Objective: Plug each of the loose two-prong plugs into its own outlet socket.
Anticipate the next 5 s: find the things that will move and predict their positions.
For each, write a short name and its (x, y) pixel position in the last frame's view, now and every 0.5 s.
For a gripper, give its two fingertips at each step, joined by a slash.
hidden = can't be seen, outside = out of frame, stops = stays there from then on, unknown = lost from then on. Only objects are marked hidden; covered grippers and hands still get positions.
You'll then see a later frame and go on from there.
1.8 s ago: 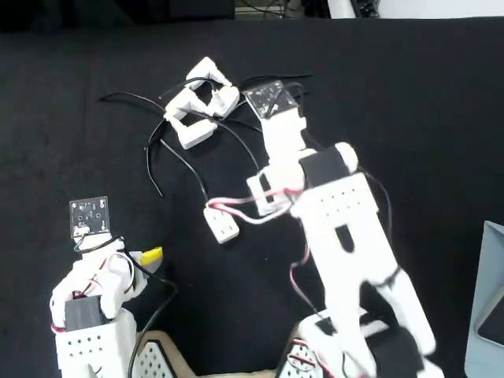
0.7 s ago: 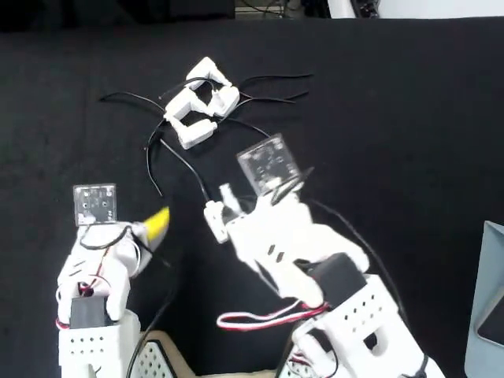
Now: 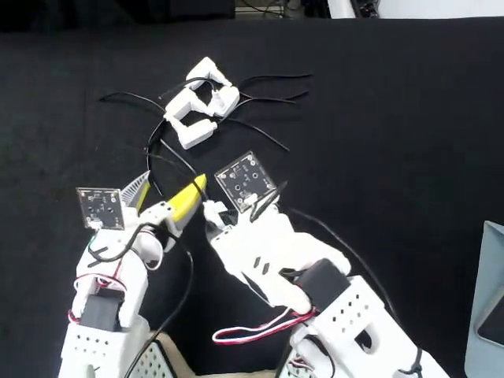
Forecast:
white two-prong plug with black cord: (216, 214) (220, 217) (225, 216) (238, 207) (264, 193) (294, 176) (302, 172) (306, 171) (309, 171) (308, 171) (291, 177)
white outlet socket with black cord: (221, 221) (221, 221) (221, 221) (221, 221) (221, 221) (221, 221) (221, 221) (212, 227) (203, 228) (204, 216) (207, 228)
left gripper: (150, 171)/(205, 175) (167, 170)/(221, 182) (156, 175)/(209, 184) (130, 189)/(183, 192) (121, 198)/(171, 210) (152, 208)/(197, 220) (180, 220)/(234, 212) (188, 223)/(233, 214) (192, 220)/(225, 218) (194, 198)/(219, 215) (164, 175)/(198, 201)
right gripper: (209, 225)/(224, 215) (211, 227)/(226, 217) (216, 224)/(231, 214) (230, 210)/(247, 203) (254, 195)/(273, 189) (284, 177)/(304, 175) (292, 173)/(312, 171) (295, 172)/(316, 171) (298, 172)/(319, 171) (298, 172)/(318, 171) (281, 179)/(301, 176)

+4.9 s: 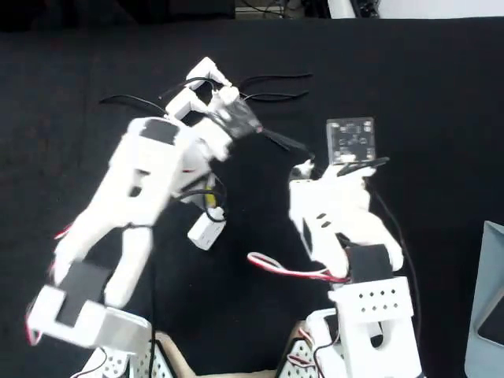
white two-prong plug with black cord: (305, 172) (244, 201) (210, 223) (211, 220) (224, 202) (238, 183) (245, 182) (252, 180) stops
white outlet socket with black cord: (207, 228) (207, 228) (207, 228) (207, 228) (207, 228) (207, 228) (203, 225) (199, 222) (194, 218) (189, 215) (189, 215)
left gripper: (184, 176)/(213, 205) (110, 193)/(156, 207) (88, 226)/(139, 231) (90, 232)/(141, 237) (91, 230)/(142, 235) (92, 228)/(144, 232) (115, 220)/(165, 229) (138, 212)/(186, 226) (149, 206)/(195, 222) (141, 203)/(185, 219) (169, 208)/(212, 227)
right gripper: (295, 172)/(315, 171) (236, 207)/(253, 198) (204, 232)/(218, 220) (205, 226)/(219, 215) (217, 208)/(233, 198) (230, 189)/(247, 180) (237, 187)/(255, 179) (245, 185)/(262, 178) stops

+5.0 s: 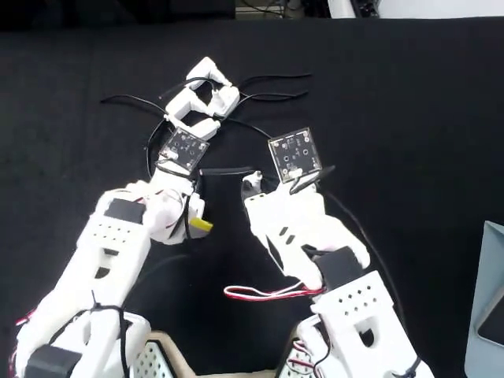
white two-prong plug with black cord: (254, 183) (243, 189) (212, 210) (193, 221) (187, 227) hidden hidden (271, 179) (272, 173) (281, 171) (303, 158)
left gripper: (169, 208)/(212, 227) (126, 205)/(174, 214) (102, 221)/(152, 225) (93, 232)/(143, 234) (94, 232)/(144, 234) (96, 232)/(147, 234) (98, 232)/(150, 235) (160, 205)/(206, 217) (172, 208)/(209, 224) (169, 200)/(194, 210) (187, 208)/(207, 225)
right gripper: (247, 187)/(264, 180) (235, 195)/(253, 187) (206, 218)/(221, 206) (188, 229)/(201, 217) (187, 232)/(199, 219) (197, 223)/(210, 210) (207, 213)/(220, 201) (262, 183)/(280, 175) (264, 178)/(281, 170) (272, 174)/(290, 168) (293, 159)/(313, 155)

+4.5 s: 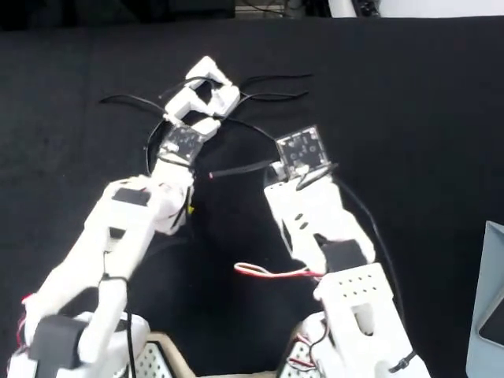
white two-prong plug with black cord: (281, 171) (303, 158) (320, 148) (315, 150) (310, 152) (266, 171) (211, 193) (195, 203) (189, 209) (191, 217) (191, 212)
left gripper: (169, 200)/(194, 210) (187, 208)/(207, 225) (200, 214)/(216, 236) (194, 211)/(211, 232) (188, 208)/(206, 228) (143, 209)/(172, 218) (87, 211)/(132, 206) (76, 212)/(124, 205) stops
right gripper: (272, 174)/(290, 168) (293, 159)/(313, 155) (309, 148)/(330, 146) (305, 151)/(325, 148) (300, 154)/(320, 151) (257, 175)/(274, 168) (205, 200)/(218, 189) (189, 210)/(202, 198) (184, 216)/(196, 205) (186, 224)/(198, 211) (186, 219)/(198, 206)

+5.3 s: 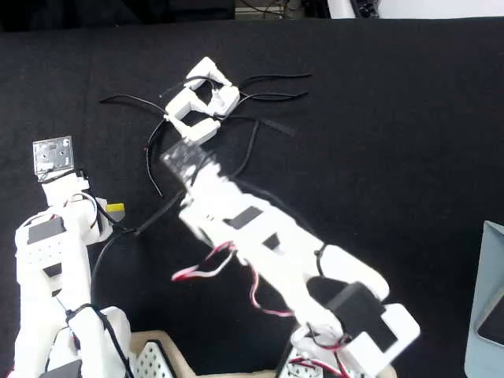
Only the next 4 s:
white two-prong plug with black cord: (191, 202) hidden (209, 147) stops
white outlet socket with black cord: (198, 202) (218, 150) stops
left gripper: (76, 213)/(124, 206) (77, 213)/(124, 207) (78, 215)/(121, 209) (84, 213)/(108, 212) (109, 206)/(126, 207) (114, 210)/(132, 213) (119, 238)/(129, 239) (119, 249)/(129, 251) (120, 256)/(129, 258)
right gripper: (187, 209)/(199, 196) (205, 151)/(218, 141) (212, 160)/(233, 146) (247, 193)/(270, 185) (280, 214)/(302, 210) (280, 226)/(301, 223) (292, 258)/(300, 257) stops

